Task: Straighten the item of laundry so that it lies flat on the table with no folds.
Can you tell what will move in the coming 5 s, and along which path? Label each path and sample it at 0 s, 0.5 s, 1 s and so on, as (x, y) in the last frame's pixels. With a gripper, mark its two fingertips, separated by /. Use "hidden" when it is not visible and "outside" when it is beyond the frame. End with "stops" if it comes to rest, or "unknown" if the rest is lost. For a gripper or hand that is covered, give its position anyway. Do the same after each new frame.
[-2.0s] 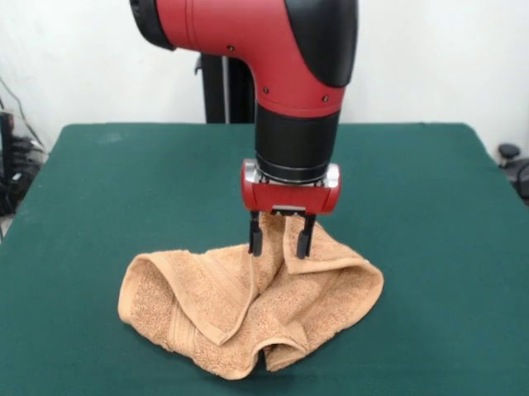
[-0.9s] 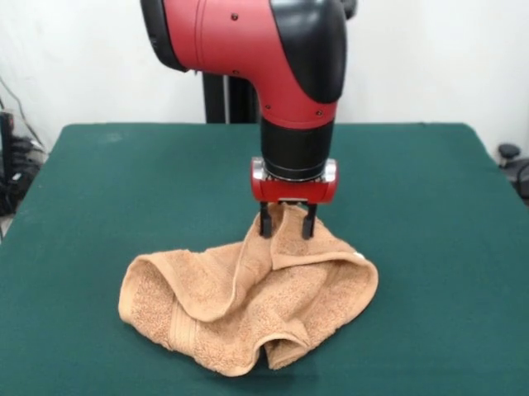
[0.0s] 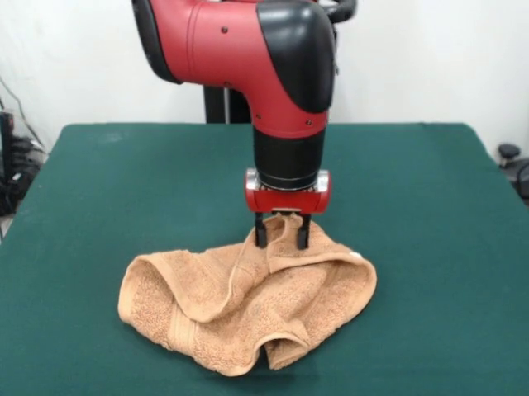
orange towel: (247, 295) (248, 294) (264, 289) (291, 266) (271, 264) (216, 277) (211, 257) (244, 235) (254, 221) (248, 204) (241, 198)
gripper: (301, 248)/(271, 247) (291, 247)/(291, 247) (315, 237)/(314, 237) (359, 183)/(359, 183) (298, 172)/(298, 172) (198, 186)/(198, 186) (215, 169)/(215, 169) (282, 158)/(282, 158) (289, 139)/(289, 139) (261, 130)/(261, 130) (248, 131)/(247, 131)

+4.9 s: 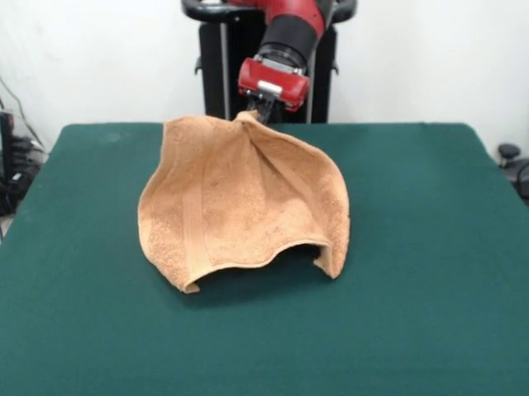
orange towel: (242, 199) (237, 195) (245, 187) (253, 205) (255, 211) stops
gripper: (252, 133)/(251, 133) (246, 116)/(245, 116) (257, 94)/(256, 94) (280, 97)/(252, 88) (286, 102)/(259, 94) (304, 110)/(276, 102) (296, 124)/(264, 114) (273, 167)/(241, 155) (271, 203)/(243, 191) (257, 196)/(257, 196) (257, 189)/(257, 189)

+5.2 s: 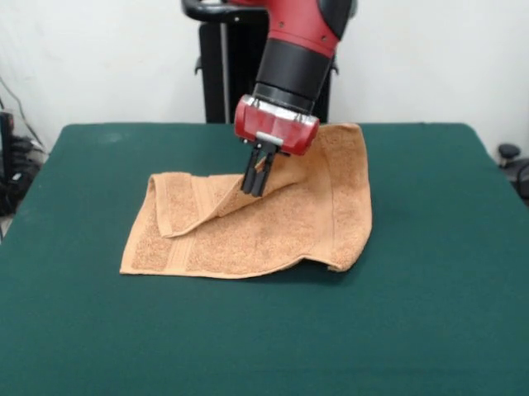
gripper: (252, 193)/(252, 193) (261, 211)/(261, 211) (264, 213)/(264, 213) (267, 186)/(267, 186) (258, 172)/(258, 172) (268, 191)/(268, 191) (264, 219)/(264, 219) (264, 208)/(264, 208) (254, 188)/(254, 188) (242, 192)/(242, 192) (242, 190)/(242, 190)

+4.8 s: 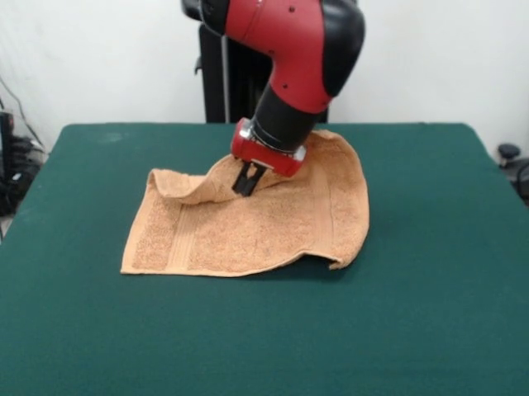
orange towel: (252, 209) (251, 207) (251, 206) (250, 205) (250, 205) (250, 205) (250, 205) (250, 206) (250, 207) (249, 209) (247, 233)
gripper: (242, 193)/(242, 193) (240, 182)/(240, 182) (246, 139)/(246, 139) (254, 125)/(254, 125) (252, 160)/(252, 160) (264, 138)/(264, 138) (262, 179)/(262, 179) (275, 244)/(275, 244) (274, 245)/(274, 245) (271, 251)/(271, 251) (260, 277)/(260, 277)

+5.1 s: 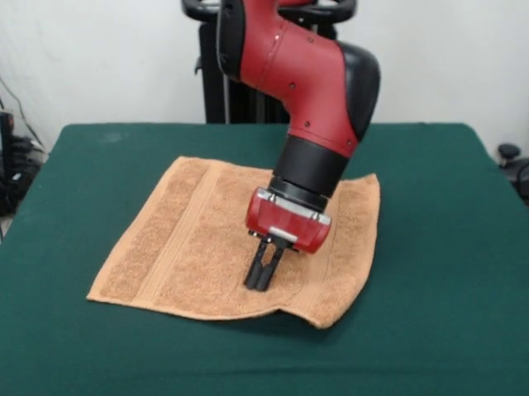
orange towel: (246, 239) (244, 247) (241, 241) (240, 239) (236, 241) (232, 247) (231, 255) (231, 264) stops
gripper: (257, 286)/(257, 286) (248, 293)/(248, 293) (242, 266)/(242, 266) (234, 255)/(234, 255) (223, 266)/(223, 266) (217, 274)/(217, 274) (217, 286)/(217, 286) (225, 310)/(225, 310) (232, 305)/(232, 305) (264, 289)/(264, 289) (268, 264)/(268, 264)

